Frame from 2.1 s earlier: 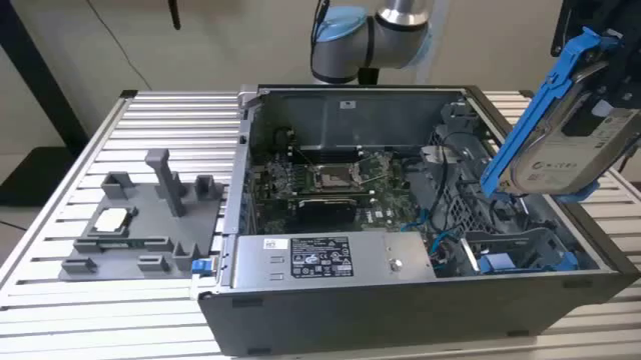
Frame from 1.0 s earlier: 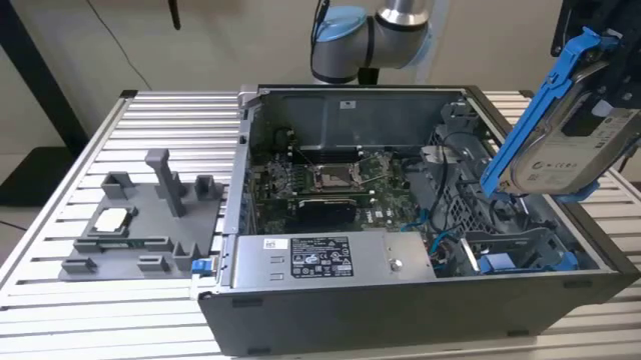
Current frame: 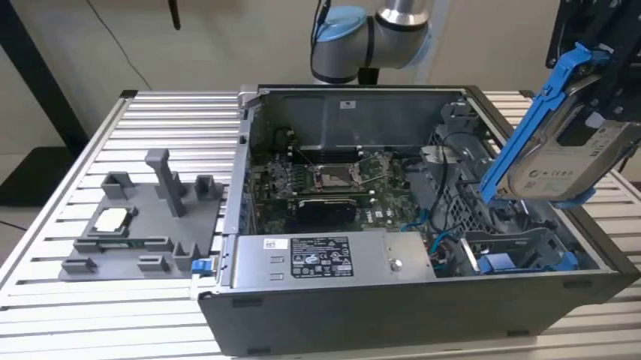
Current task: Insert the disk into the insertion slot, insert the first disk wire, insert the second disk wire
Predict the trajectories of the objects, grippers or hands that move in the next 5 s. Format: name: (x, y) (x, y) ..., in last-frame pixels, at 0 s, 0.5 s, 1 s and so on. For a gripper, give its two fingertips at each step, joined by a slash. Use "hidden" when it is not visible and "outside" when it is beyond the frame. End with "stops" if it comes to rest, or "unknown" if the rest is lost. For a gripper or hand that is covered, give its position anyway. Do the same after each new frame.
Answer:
hard disk in blue caddy: (574, 134) (572, 142) (570, 146) (570, 147) (567, 152) (561, 160) (556, 168) (552, 175) (548, 181) (545, 188) (541, 194)
gripper: (552, 127)/(568, 143) (551, 133)/(566, 149) (549, 138)/(564, 153) (548, 138)/(563, 153) (546, 142)/(561, 158) (541, 150)/(556, 165) (539, 157)/(553, 172) (538, 164)/(552, 180) (536, 171)/(549, 186) (533, 178)/(546, 194) (530, 184)/(543, 200)

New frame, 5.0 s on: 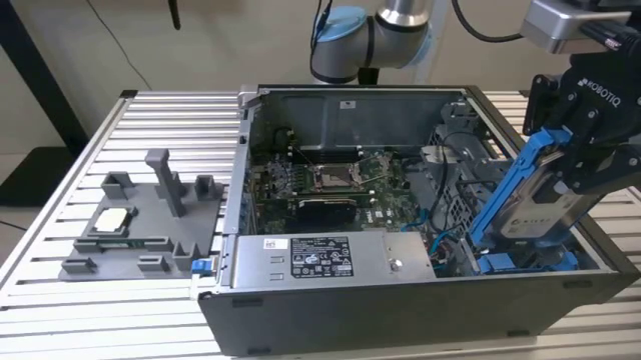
hard disk in blue caddy: (541, 194) (539, 198) (536, 202) (534, 206) (531, 211) (529, 214) (529, 214) (524, 222) (517, 235) (509, 248) (505, 256)
gripper: (530, 184)/(543, 200) (528, 188)/(541, 204) (528, 191)/(540, 208) (524, 197)/(536, 213) (521, 202)/(533, 218) (519, 205)/(531, 221) (519, 205)/(531, 221) (519, 204)/(531, 222) (518, 201)/(534, 223) (521, 196)/(538, 218) (527, 188)/(544, 210)

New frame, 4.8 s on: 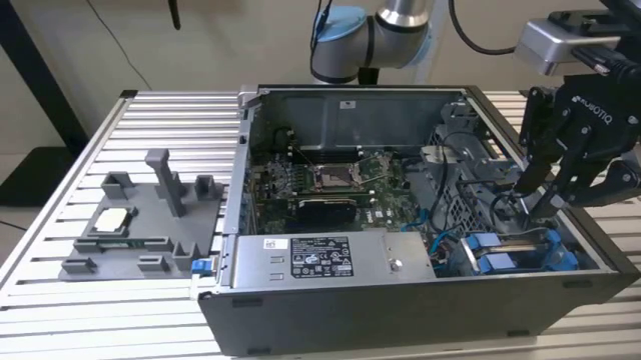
gripper: (525, 191)/(541, 213) (527, 185)/(544, 207) (521, 181)/(538, 203) (510, 176)/(526, 197) (501, 173)/(516, 194) (500, 173)/(514, 193) (499, 173)/(513, 193) (497, 173)/(511, 193) (494, 173)/(508, 193) stops

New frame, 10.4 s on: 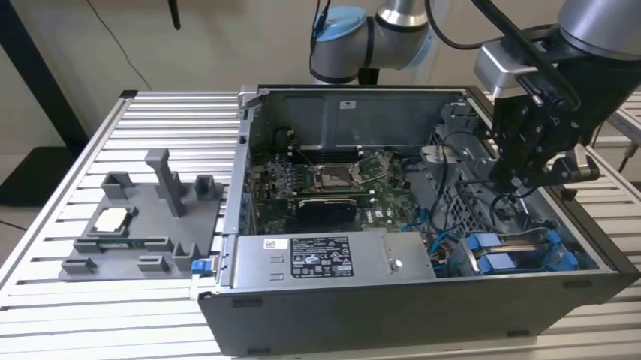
gripper: (498, 178)/(505, 190) (499, 179)/(506, 191) (500, 181)/(507, 192) (503, 186)/(507, 193) (505, 188)/(509, 194) (505, 189)/(509, 195) (505, 189)/(510, 195) (507, 189)/(512, 195) (511, 190)/(516, 196) stops

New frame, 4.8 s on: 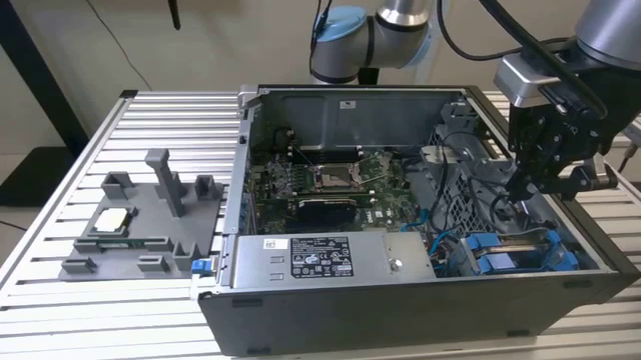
black disk cable: (489, 184) (489, 184) (490, 184) (491, 184) (493, 184) (494, 185) (495, 185) (497, 186) (499, 187) stops
gripper: (515, 191)/(520, 197) (515, 191)/(520, 197) (517, 192)/(521, 198) (517, 192)/(521, 198) (517, 192)/(521, 198) (517, 192)/(522, 199) (520, 194)/(524, 200) (524, 199)/(528, 206) (527, 208)/(531, 214) stops

